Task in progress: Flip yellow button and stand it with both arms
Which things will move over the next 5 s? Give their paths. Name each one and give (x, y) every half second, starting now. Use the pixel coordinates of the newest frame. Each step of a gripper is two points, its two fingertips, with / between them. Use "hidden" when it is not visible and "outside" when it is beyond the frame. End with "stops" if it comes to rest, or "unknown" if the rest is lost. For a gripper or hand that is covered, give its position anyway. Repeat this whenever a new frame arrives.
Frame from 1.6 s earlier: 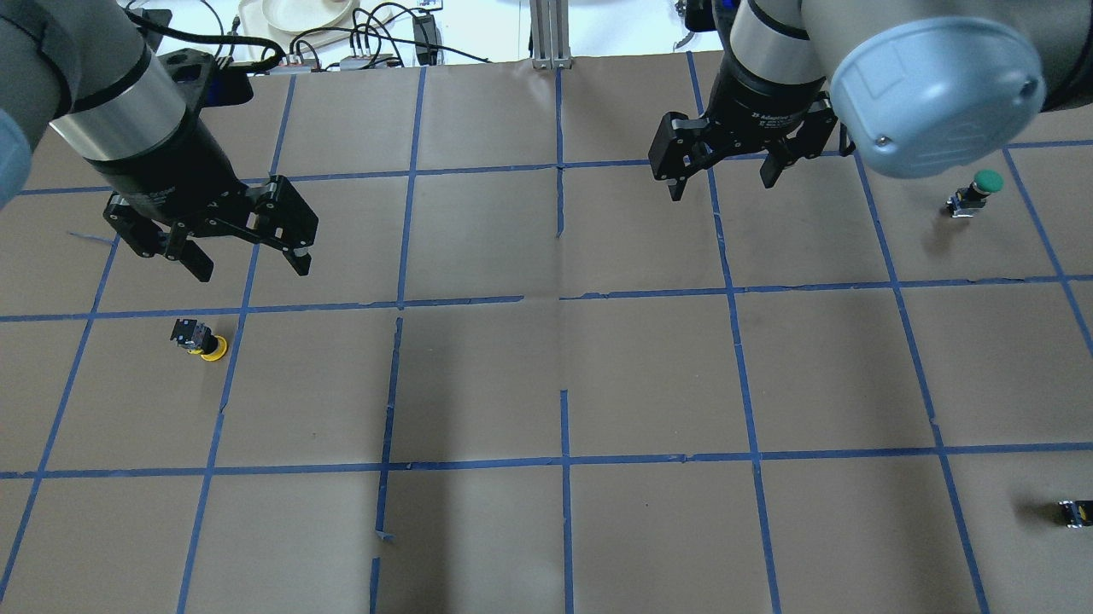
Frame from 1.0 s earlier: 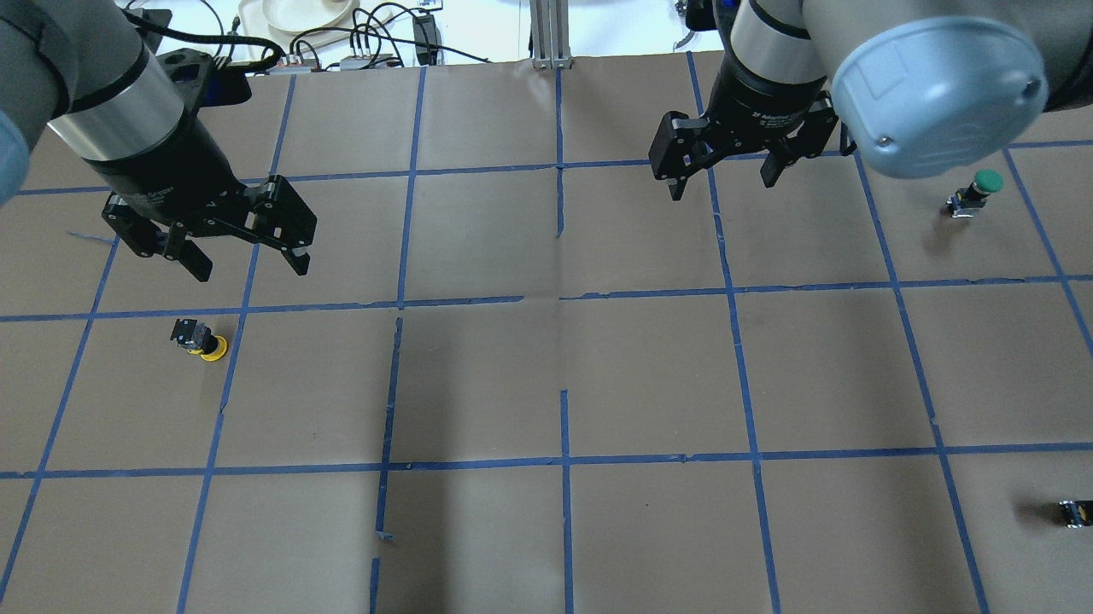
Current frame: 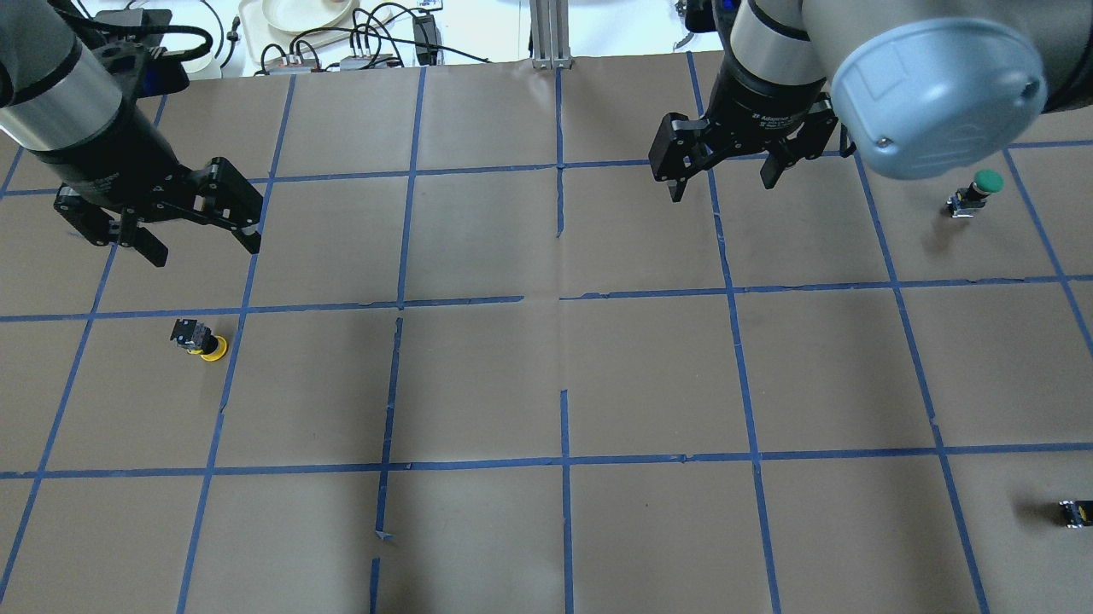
yellow push button: (200, 339) (200, 339) (200, 339) (200, 339) (200, 339) (202, 340) (203, 335) (213, 306) (273, 291) (367, 246) (465, 185)
robot's left gripper: (168, 259)/(254, 248) (100, 252)/(175, 246) (109, 272)/(170, 276) (136, 309)/(192, 315) (147, 335)/(201, 342) (156, 345)/(203, 351) (174, 345)/(195, 348) (181, 314)/(201, 312) (244, 302)/(264, 289) (344, 262)/(357, 238) (458, 195)/(464, 162)
robot's right gripper: (676, 194)/(761, 183) (677, 194)/(761, 183) (677, 194)/(761, 183) (676, 198)/(761, 187) (676, 197)/(760, 186) (676, 197)/(760, 186) (676, 197)/(760, 186) (676, 197)/(760, 186) (676, 197)/(760, 186) (683, 176)/(765, 174) (745, 143)/(818, 174)

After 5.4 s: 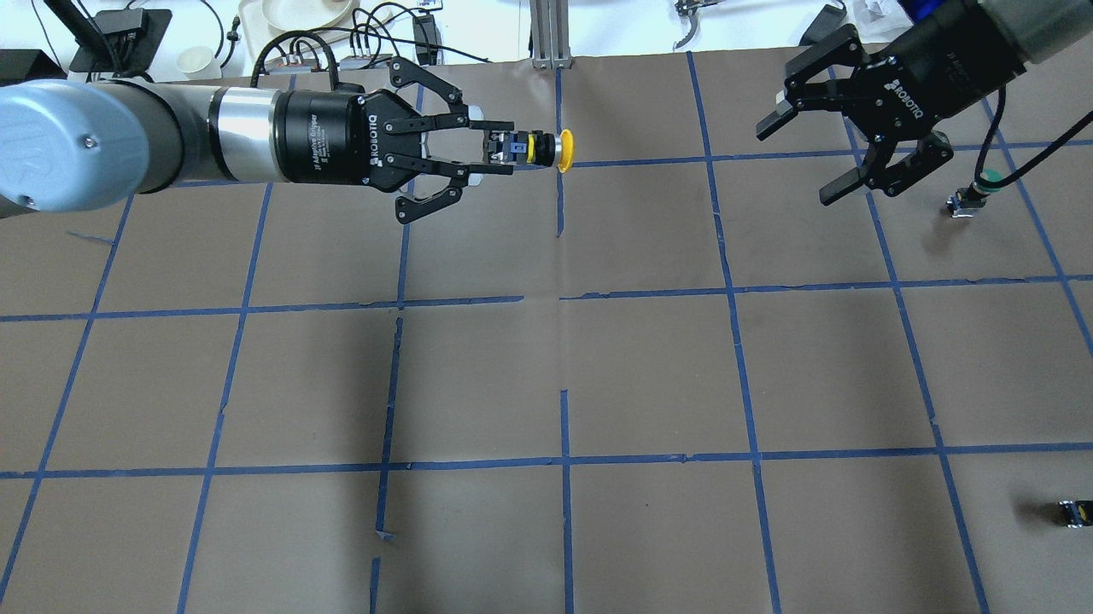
yellow push button: (528, 148) (581, 128) (614, 118) (632, 132) (635, 135) (635, 135) (635, 135) (635, 135) (635, 136) (635, 135) (643, 131)
robot's left gripper: (516, 167)/(517, 132) (570, 149)/(568, 112) (599, 143)/(595, 105) (619, 159)/(615, 120) (620, 160)/(617, 121) (620, 160)/(617, 121) (621, 160)/(618, 121) (621, 160)/(618, 120) (622, 159)/(619, 119) (621, 157)/(618, 117) (612, 183)/(603, 84)
robot's right gripper: (756, 137)/(815, 197) (705, 135)/(748, 220) (645, 139)/(687, 228) (636, 106)/(671, 193) (643, 105)/(672, 178) (670, 90)/(693, 164) (666, 63)/(681, 143) (653, 89)/(667, 165) (635, 117)/(646, 167) (634, 115)/(645, 164) (637, 107)/(646, 149)

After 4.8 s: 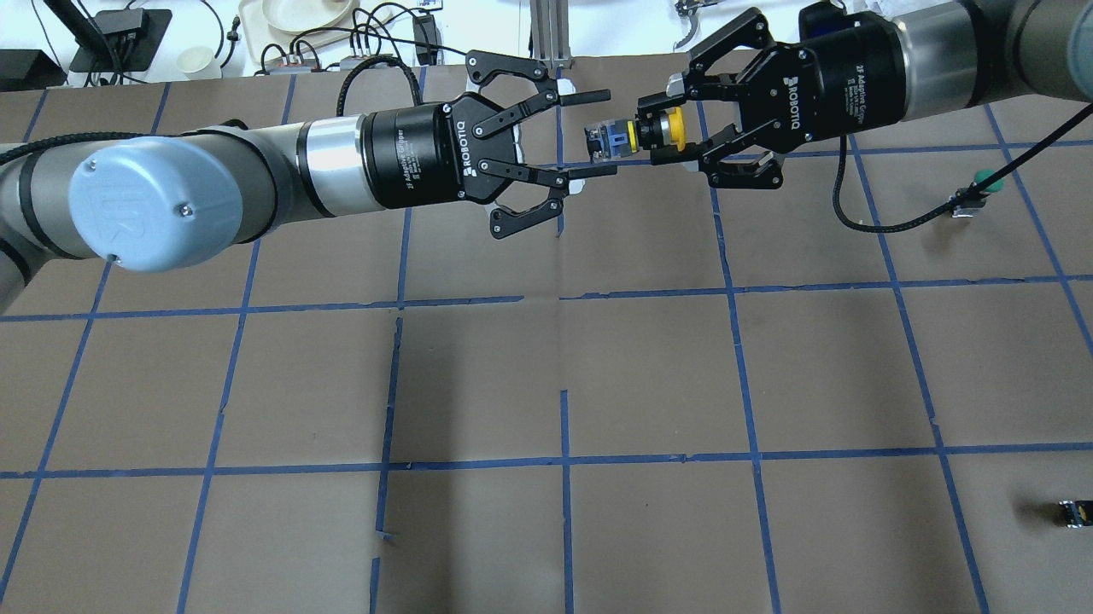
yellow push button: (635, 135) (653, 126) (730, 161) (800, 213) (869, 258) (941, 283) (1015, 307) (1037, 329) (1043, 339) stops
robot's left gripper: (619, 160)/(615, 108) (606, 191)/(596, 76) (538, 228)/(554, 126) (365, 280)/(424, 225) (221, 298)/(307, 280) (179, 297)/(273, 286) (190, 308)/(283, 295) (192, 307)/(285, 295) (208, 307)/(298, 293) (214, 315)/(304, 303) (215, 315)/(305, 304)
robot's right gripper: (635, 110)/(646, 157) (648, 101)/(657, 143) (723, 144)/(741, 171) (800, 208)/(827, 214) (850, 255)/(877, 251) (921, 284)/(951, 286) (997, 298)/(1027, 310) (1029, 319)/(1052, 340) (1034, 327)/(1053, 351) stops

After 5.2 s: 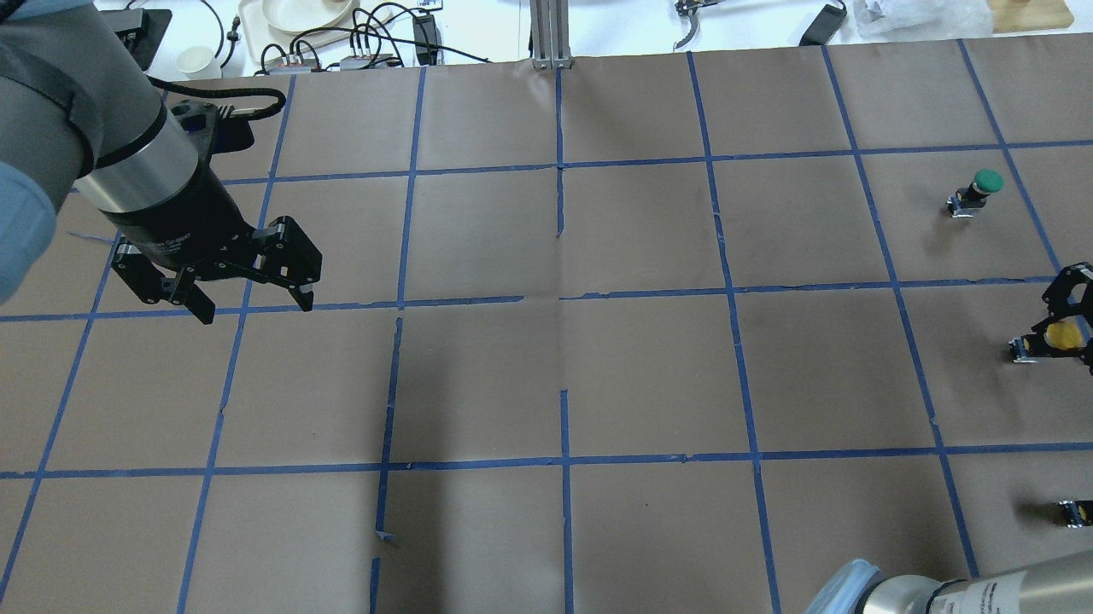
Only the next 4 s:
robot's right gripper: (1038, 330)/(1054, 355) (1040, 328)/(1059, 357) (1054, 309)/(1078, 345) outside outside (950, 72)/(1040, 120) (753, 136)/(850, 164) (690, 179)/(785, 176) (723, 182)/(812, 164)

